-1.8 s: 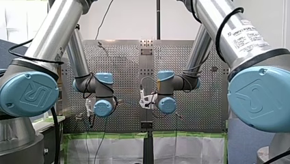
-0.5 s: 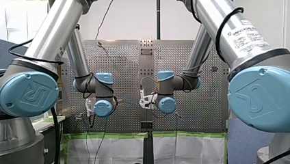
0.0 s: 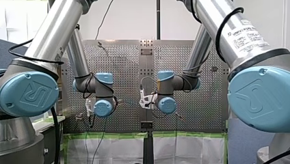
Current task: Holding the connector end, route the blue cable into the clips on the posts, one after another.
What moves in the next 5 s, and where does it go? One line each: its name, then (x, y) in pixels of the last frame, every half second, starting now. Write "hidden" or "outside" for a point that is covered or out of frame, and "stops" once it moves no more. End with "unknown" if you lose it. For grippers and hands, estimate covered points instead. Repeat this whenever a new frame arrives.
blue cable: (105, 128) (105, 128) (105, 128) (105, 128) (105, 129) (104, 130) (104, 131) (102, 130) (101, 125) (96, 118) (90, 112)
robot's left gripper: (114, 100) (114, 100) (114, 100) (114, 100) (114, 102) (113, 105) (113, 105) (113, 105) (112, 99) (107, 92) (104, 84)
robot's right gripper: (154, 97) (154, 97) (154, 97) (154, 97) (154, 97) (154, 97) (149, 104) (152, 108) (157, 101) (153, 82) (150, 71)

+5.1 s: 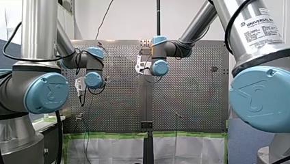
blue cable: (89, 111) (85, 103) (81, 95) (80, 91) (81, 90) (84, 89) (83, 87) (81, 85) (81, 84) (78, 84) (76, 83)
robot's left gripper: (103, 82) (98, 74) (93, 63) (95, 58) (97, 57) (96, 50) (94, 48) (92, 47) (92, 47) (91, 44) (91, 43)
robot's right gripper: (150, 70) (145, 66) (141, 59) (140, 51) (136, 45) (133, 45) (130, 41) (127, 38) (128, 38) (130, 37) (131, 38)

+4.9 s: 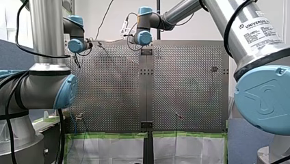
blue cable: (76, 83) (75, 84) (75, 84) (75, 84) (76, 85) (76, 85) (76, 85) (77, 86) (78, 86) (79, 86) (85, 88)
robot's left gripper: (90, 43) (92, 43) (93, 45) (94, 44) (94, 46) (95, 44) (93, 46) (92, 49) (91, 49) (95, 49) (95, 55)
robot's right gripper: (131, 38) (131, 39) (133, 41) (134, 41) (135, 41) (138, 41) (139, 42) (140, 45) stops

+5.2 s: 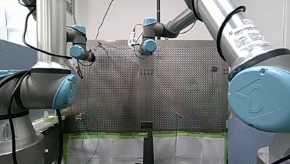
blue cable: (87, 88) (83, 88) (87, 87) (92, 88) (93, 88) (92, 88) (90, 88) (89, 88) (87, 87) (88, 87) (91, 89)
robot's left gripper: (94, 57) (93, 58) (92, 52) (97, 46) (96, 46) (98, 40) (99, 46) (98, 43) (98, 43) (98, 43) (99, 48)

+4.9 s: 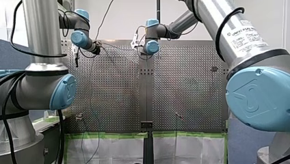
robot's left gripper: (99, 50) (100, 41) (103, 40) (107, 43) (109, 43) (117, 43) (118, 49) (113, 49) (112, 48) (110, 44) (112, 45)

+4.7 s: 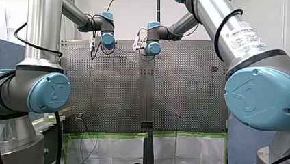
blue cable: (92, 87) (89, 86) (87, 85) (89, 82) (87, 80) (85, 78) (83, 76) (83, 74) (80, 71) (78, 72) (75, 72)
robot's left gripper: (111, 44) (114, 46) (121, 57) (126, 64) (130, 71) (133, 77) (135, 77) (137, 86) (139, 91) (142, 97) (144, 108)
robot's right gripper: (144, 51) (145, 54) (148, 66) (150, 75) (152, 84) (156, 88) (157, 92) (159, 100) (161, 103) (164, 106) (168, 116)

